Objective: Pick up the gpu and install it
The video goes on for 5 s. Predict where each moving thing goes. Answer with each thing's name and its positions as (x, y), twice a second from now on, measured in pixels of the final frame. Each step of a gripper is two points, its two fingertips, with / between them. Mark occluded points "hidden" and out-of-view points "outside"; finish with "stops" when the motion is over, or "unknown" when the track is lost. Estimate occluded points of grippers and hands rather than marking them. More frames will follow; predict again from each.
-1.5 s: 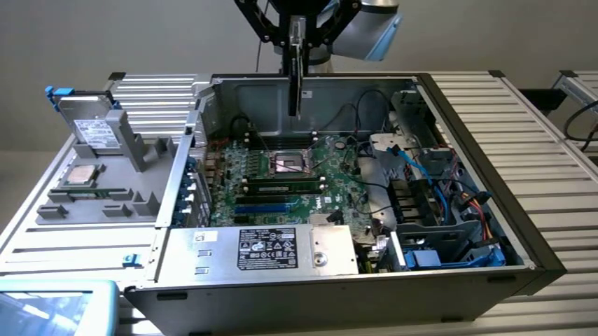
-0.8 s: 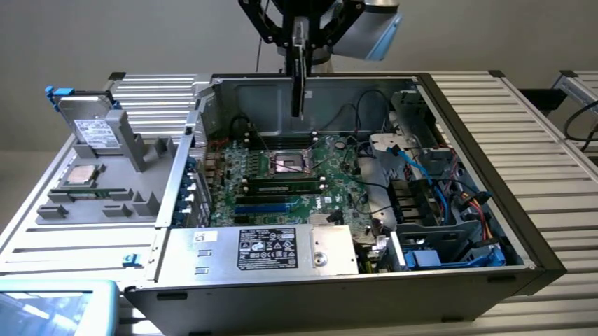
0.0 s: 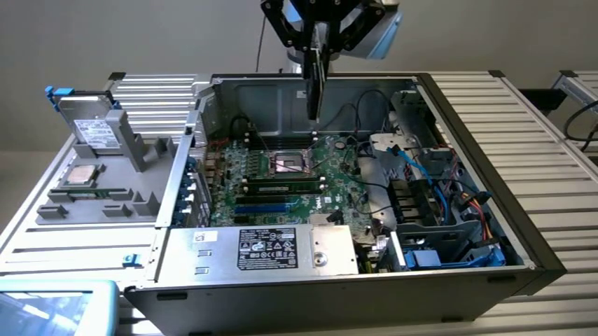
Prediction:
graphics card: (315, 79) (315, 79) (314, 79) (314, 79) (312, 79) (310, 79) (308, 79) (306, 79) (303, 80) (300, 80) (298, 80)
gripper: (321, 73)/(306, 72) (322, 73)/(308, 73) (320, 74)/(306, 74) (318, 74)/(305, 75) (316, 74)/(303, 76) (315, 75)/(302, 77) (313, 76)/(300, 79) (311, 78)/(299, 81) (309, 79)/(298, 83) stops

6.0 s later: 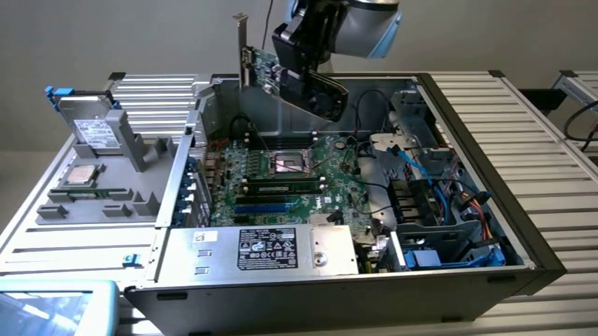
graphics card: (292, 82) (291, 83) (289, 84) (287, 85) (286, 86) (285, 88) (285, 89) (284, 90) stops

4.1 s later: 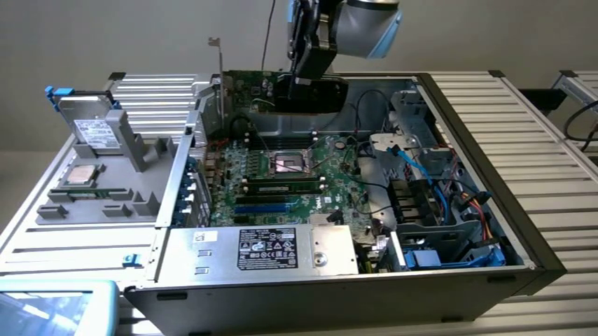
graphics card: (284, 91) (284, 93) (284, 95) (283, 96) (283, 98) (283, 100) (283, 102) (282, 103) (281, 105) (277, 108) (272, 110)
gripper: (295, 88)/(297, 96) (295, 88)/(297, 96) (295, 88)/(297, 96) (298, 90)/(300, 98) (296, 93)/(298, 101) (296, 96)/(298, 104) (296, 99)/(298, 106) (296, 99)/(298, 107) (295, 99)/(297, 107) (290, 100)/(292, 108) (283, 102)/(285, 110)

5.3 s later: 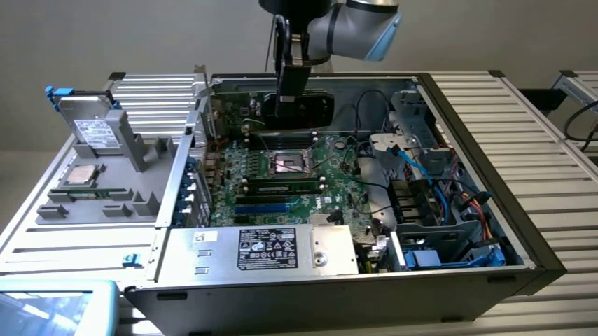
graphics card: (270, 111) (270, 115) (269, 119) (269, 122) (268, 126) (266, 130) (264, 134) (263, 137) (263, 140) (262, 143) (262, 147)
gripper: (284, 105)/(285, 113) (283, 111)/(284, 119) (283, 115)/(284, 123) (281, 119)/(283, 127) (281, 121)/(282, 129) (278, 123)/(279, 131) (277, 128)/(278, 136) (276, 132)/(277, 140) (276, 135)/(276, 143) (276, 138)/(276, 146) (275, 140)/(275, 148)

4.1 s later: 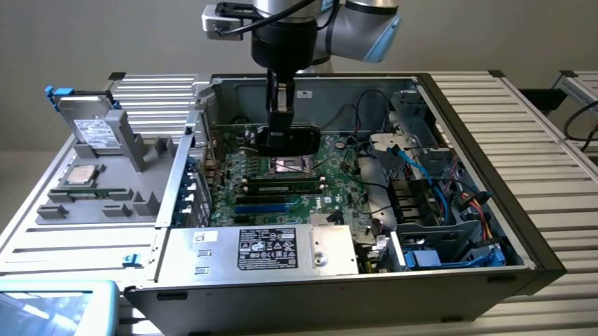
graphics card: (263, 141) (262, 144) (262, 147) (261, 150) (261, 153) (261, 160) (261, 167) (261, 173) (261, 178) (261, 182) (259, 185)
gripper: (276, 136)/(276, 144) (276, 138)/(276, 146) (275, 141)/(275, 149) (275, 143)/(275, 151) (274, 147)/(274, 155) (275, 154)/(275, 163) (275, 161)/(275, 170) (275, 168)/(275, 177) (275, 172)/(275, 181) (274, 176)/(275, 185) (274, 180)/(274, 188)

